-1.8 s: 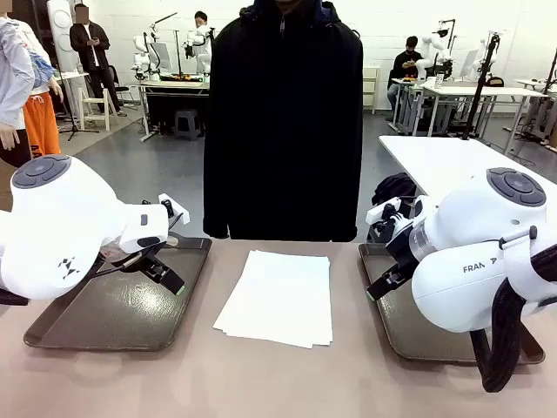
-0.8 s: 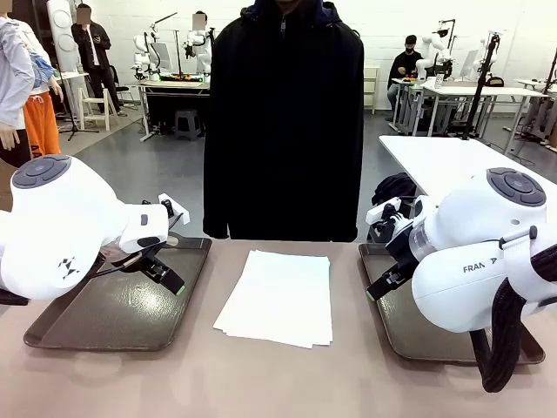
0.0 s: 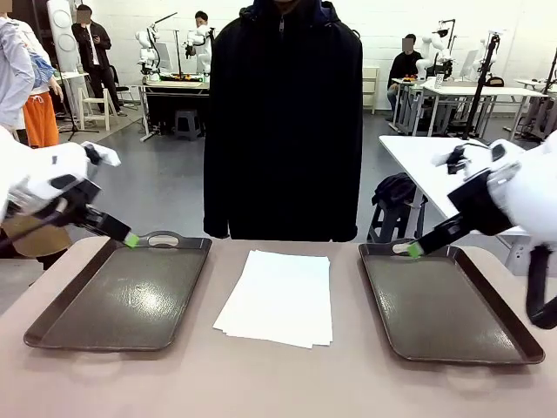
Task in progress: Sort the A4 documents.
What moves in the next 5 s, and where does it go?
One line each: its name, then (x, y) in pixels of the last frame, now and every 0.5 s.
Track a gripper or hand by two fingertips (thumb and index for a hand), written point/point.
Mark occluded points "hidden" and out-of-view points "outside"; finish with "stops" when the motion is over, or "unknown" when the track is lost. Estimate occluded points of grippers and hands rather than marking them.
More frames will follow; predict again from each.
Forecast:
white A4 sheet: (278, 293) (278, 293) (278, 293) (278, 293) (278, 293) (278, 293) (278, 293) (277, 293) (276, 292) (278, 280) (282, 254)
hand on the left: outside outside outside outside outside outside (248, 226)/(248, 233) (255, 251)/(246, 253) (255, 252)/(246, 253) (248, 243)/(240, 246) (244, 226)/(238, 230)
hand on the right: outside outside outside outside outside outside (322, 229)/(323, 236) (320, 251)/(330, 264) (320, 252)/(327, 266) (318, 247)/(327, 265) (315, 230)/(324, 245)
robot's left gripper: (134, 243)/(105, 231) (113, 222)/(90, 215) (116, 225)/(93, 219) stops
robot's right gripper: (438, 235)/(411, 250) (478, 212)/(455, 222) (495, 211)/(477, 220) (501, 216)/(483, 225) stops

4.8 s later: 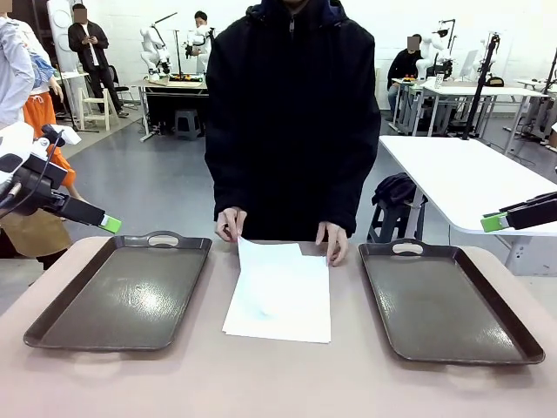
white A4 sheet: (279, 271) (285, 230) (284, 217) (280, 215) (272, 214) (270, 214) (264, 214) (264, 215) stops
hand on the left: (239, 236)/(235, 240) (250, 211)/(244, 215) (253, 198)/(246, 203) (254, 199)/(247, 202) (249, 196)/(244, 199) (247, 195)/(241, 198) (240, 194)/(235, 197) stops
hand on the right: (318, 244)/(327, 264) (310, 210)/(320, 217) (312, 199)/(320, 205) (352, 213)/(368, 223) (413, 236)/(439, 252) (409, 236)/(435, 252) (402, 233)/(428, 248) stops
robot's right gripper: (502, 216)/(484, 224) (502, 216)/(484, 224) (502, 216)/(484, 224) (502, 216)/(484, 224) (502, 216)/(484, 224) (502, 216)/(484, 224) (499, 210)/(481, 213) (423, 207)/(412, 189) (372, 227)/(365, 203) (339, 236)/(332, 209) (314, 232)/(310, 202)

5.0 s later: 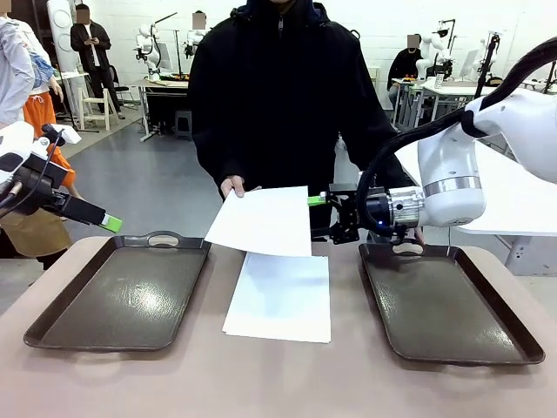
white A4 sheet: (265, 219) (265, 219) (265, 220) (265, 223) (264, 225) (272, 234) (277, 234) (279, 234) (293, 237) (344, 247) (381, 259)
hand on the left: (241, 196)/(235, 199) (241, 196)/(235, 199) (241, 196)/(234, 199) (239, 196)/(232, 201) (237, 197)/(229, 202) (229, 222)/(228, 228) (222, 235)/(220, 239) outside outside outside outside
robot's right gripper: (314, 232)/(310, 202) (300, 236)/(294, 206) (295, 233)/(290, 213) (292, 220)/(291, 215) (289, 223)/(289, 223) (288, 219)/(288, 219) (289, 220)/(289, 220) (289, 220)/(289, 220) (293, 221)/(292, 221) (366, 225)/(366, 225) (398, 239)/(398, 239)

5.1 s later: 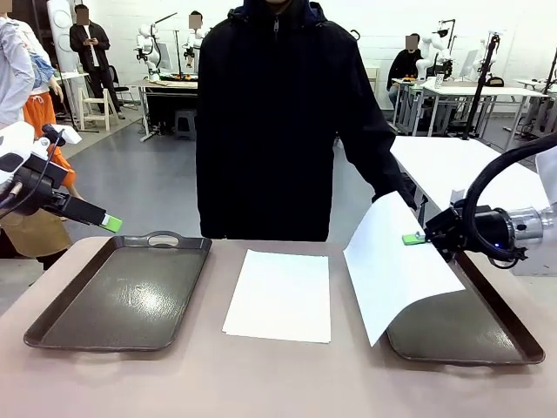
white A4 sheet: (389, 261) (406, 272) (415, 282) (417, 290) (419, 298) (427, 295) (433, 300) (434, 298) stops
hand on the right: (399, 230)/(422, 245) (400, 229)/(425, 244) (401, 229)/(427, 244) (401, 229)/(428, 243) (402, 229)/(429, 243) (403, 229)/(429, 242) (403, 229)/(431, 242) (403, 229)/(430, 242) (403, 228)/(430, 241) (394, 226)/(417, 237) (348, 221)/(355, 226)
robot's right gripper: (403, 242)/(403, 241) (426, 249)/(426, 248) (435, 267)/(435, 267) (440, 268)/(440, 268) (437, 291)/(437, 291) (447, 285)/(446, 285) (453, 294)/(453, 294) (458, 290)/(457, 290) (465, 290)/(451, 282) (485, 291)/(454, 278) (490, 290)/(457, 277)

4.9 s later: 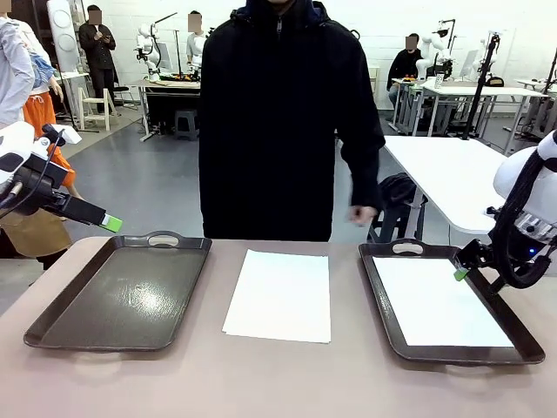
hand on the left: outside outside outside outside outside outside outside outside outside (239, 237)/(229, 240) (257, 242)/(245, 249)
hand on the right: (352, 219)/(360, 224) (331, 232)/(336, 237) (327, 235)/(331, 240) (327, 236)/(331, 241) (326, 237)/(330, 241) (325, 236)/(329, 240) (326, 235)/(330, 240) (328, 236)/(332, 241) (330, 237)/(333, 241) (326, 231)/(329, 238) (315, 221)/(318, 230)
robot's right gripper: (490, 291)/(457, 278) (487, 288)/(454, 276) (489, 288)/(456, 276) (489, 288)/(456, 276) (495, 233)/(470, 237) (458, 224)/(460, 234) (463, 217)/(469, 225) stops

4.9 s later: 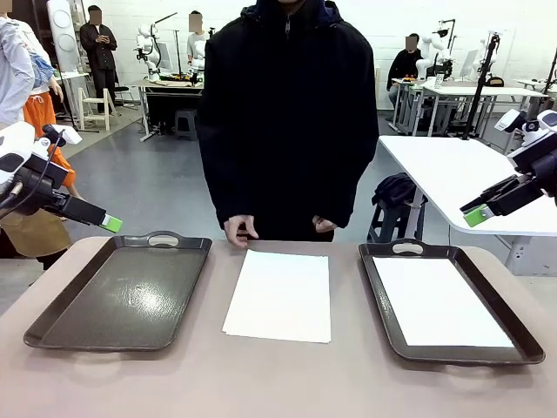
white A4 sheet: (282, 294) (280, 292) (278, 277) (281, 231) (278, 224) (274, 217) (271, 212) (265, 212) (260, 215) (264, 212) (267, 209)
hand on the left: (257, 237)/(245, 246) (257, 253)/(244, 254) (245, 235)/(239, 237) (245, 205)/(240, 207) (243, 201)/(245, 200) (240, 198)/(251, 194) (238, 195)/(256, 189) (231, 196)/(249, 190) (234, 195)/(252, 188) (237, 193)/(255, 186) (239, 192)/(257, 185)
hand on the right: (315, 221)/(318, 230) (315, 220)/(318, 228) (314, 214)/(317, 224) (316, 200)/(320, 220) (314, 198)/(317, 212) (312, 195)/(314, 205) (314, 196)/(314, 206) (402, 223)/(431, 233) (413, 229)/(443, 240) (411, 227)/(440, 238) (409, 226)/(437, 236)
robot's right gripper: (464, 214)/(466, 221) (464, 214)/(466, 221) (464, 214)/(466, 221) (464, 214)/(466, 221) (464, 214)/(466, 221) (464, 214)/(466, 221) (464, 214)/(466, 221) (464, 214)/(466, 221) (464, 214)/(466, 221) (462, 215)/(463, 221) (409, 222)/(408, 211)

